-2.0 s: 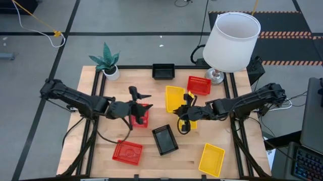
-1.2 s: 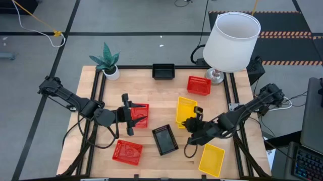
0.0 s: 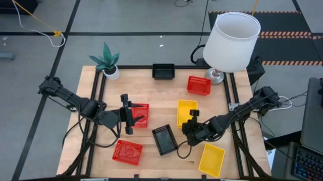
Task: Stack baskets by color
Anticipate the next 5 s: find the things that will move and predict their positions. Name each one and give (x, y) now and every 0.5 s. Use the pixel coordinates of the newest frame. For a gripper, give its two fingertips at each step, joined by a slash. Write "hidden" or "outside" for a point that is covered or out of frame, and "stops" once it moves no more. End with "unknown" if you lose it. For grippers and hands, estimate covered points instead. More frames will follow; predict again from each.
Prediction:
robot's left gripper: (144, 106)/(145, 116) (144, 106)/(145, 116) (144, 106)/(145, 116) (144, 106)/(145, 116) (144, 107)/(145, 116) (142, 111)/(143, 120) (141, 117)/(142, 126) (143, 120)/(144, 129) (143, 119)/(144, 128) (144, 118)/(145, 126) (145, 115)/(146, 123)
robot's right gripper: (183, 124)/(183, 124) (183, 123)/(183, 123) (183, 124)/(183, 124) (183, 124)/(183, 122) (183, 127)/(184, 123) (188, 112)/(189, 107) (194, 98)/(195, 94) (198, 95)/(199, 91) (200, 94)/(202, 89) (202, 94)/(202, 92) (202, 93)/(202, 93)

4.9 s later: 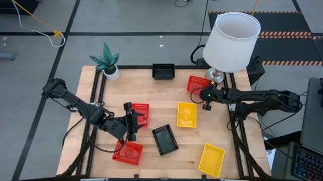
red plastic basket: (199, 86) (198, 84) (189, 86) (180, 103) (167, 117) (163, 123) (163, 125) (162, 125) (160, 124) (158, 123) (152, 119)
robot's left gripper: (145, 115)/(146, 124) (145, 115)/(145, 123) (145, 115)/(145, 123) (147, 116)/(147, 124) (153, 124)/(151, 131) (150, 131)/(148, 138) (155, 129)/(152, 136) (154, 132)/(153, 135) (153, 135)/(153, 135) (153, 134)/(153, 135) (148, 132)/(148, 132)
robot's right gripper: (202, 93)/(202, 93) (200, 93)/(200, 93) (193, 95)/(193, 95) (187, 111)/(187, 111) (176, 122)/(176, 121) (172, 127)/(172, 126) (172, 129)/(172, 129) (172, 129)/(172, 128) (170, 131)/(168, 128) (166, 131)/(163, 122) (168, 125)/(167, 114)

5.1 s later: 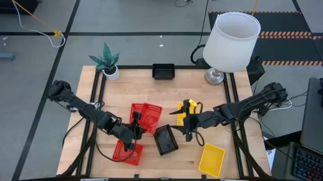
red plastic basket: (150, 118) (141, 115) (139, 114) (138, 113) (138, 114) stops
robot's left gripper: (146, 131)/(146, 131) (140, 128)/(140, 129) (139, 126)/(139, 126) (138, 124)/(138, 124) (138, 124)/(138, 125) (138, 123)/(138, 127) (139, 124)/(139, 130) (137, 124)/(137, 128) (137, 125)/(137, 129) (139, 127)/(139, 130) (142, 127)/(142, 131)
robot's right gripper: (170, 125)/(169, 113) (175, 123)/(175, 112) stops

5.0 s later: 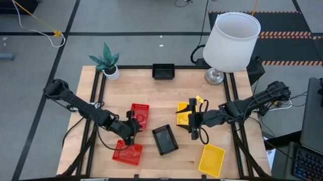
black plastic basket: (165, 140) (165, 140) (165, 140) (165, 140) (165, 140) (164, 140) (165, 142) (166, 141) (165, 136) (163, 131) (163, 130)
robot's left gripper: (142, 127)/(142, 131) (146, 121)/(146, 125) (146, 114)/(146, 117) (148, 104)/(148, 107) (148, 101)/(148, 105) (148, 103)/(148, 106) (148, 105)/(148, 109) (146, 115)/(146, 119) (148, 130)/(146, 135) (152, 133)/(150, 141) (156, 133)/(153, 142)
robot's right gripper: (176, 124)/(176, 113) (179, 134)/(177, 122) (178, 151)/(175, 141) (172, 158)/(169, 149) (172, 154)/(170, 148) (171, 151)/(171, 151) (172, 152)/(172, 152) (175, 149)/(174, 149) (173, 142)/(173, 142) (173, 138)/(173, 138) (173, 138)/(173, 138)

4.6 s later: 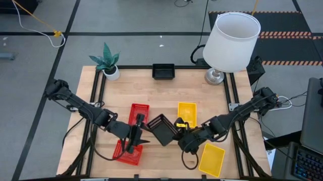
black plastic basket: (163, 130) (163, 130) (163, 127) (161, 124) (164, 110) (163, 80) (164, 66) (167, 64) (165, 66) (164, 68) (163, 70)
robot's left gripper: (153, 133)/(150, 141) (157, 133)/(154, 141) (158, 132)/(157, 135) (158, 133)/(158, 134) (161, 122)/(161, 122) (164, 89)/(164, 90) (164, 72)/(164, 72) (171, 72)/(171, 73) (166, 73)/(166, 73) stops
robot's right gripper: (173, 138)/(173, 138) (173, 138)/(173, 138) (172, 135)/(172, 135) (172, 134)/(171, 132) (176, 134)/(176, 125) (189, 141)/(189, 132) (191, 141)/(191, 132) (194, 140)/(194, 131) stops

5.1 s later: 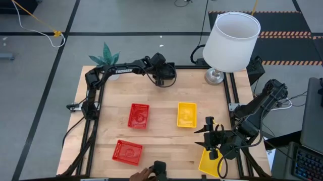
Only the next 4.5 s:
robot's left gripper: (166, 71)/(166, 76) (163, 69)/(164, 74) (154, 95)/(154, 97) (136, 133)/(136, 134) (125, 152)/(124, 153) (127, 150)/(125, 157) (129, 164)/(127, 169) (128, 160)/(127, 165) (126, 160)/(126, 162) (124, 165)/(124, 165)
robot's right gripper: (195, 142)/(195, 133) (195, 142)/(194, 133) (194, 144)/(194, 135) (188, 137)/(187, 128) (185, 133)/(185, 124) (185, 134)/(185, 126) stops

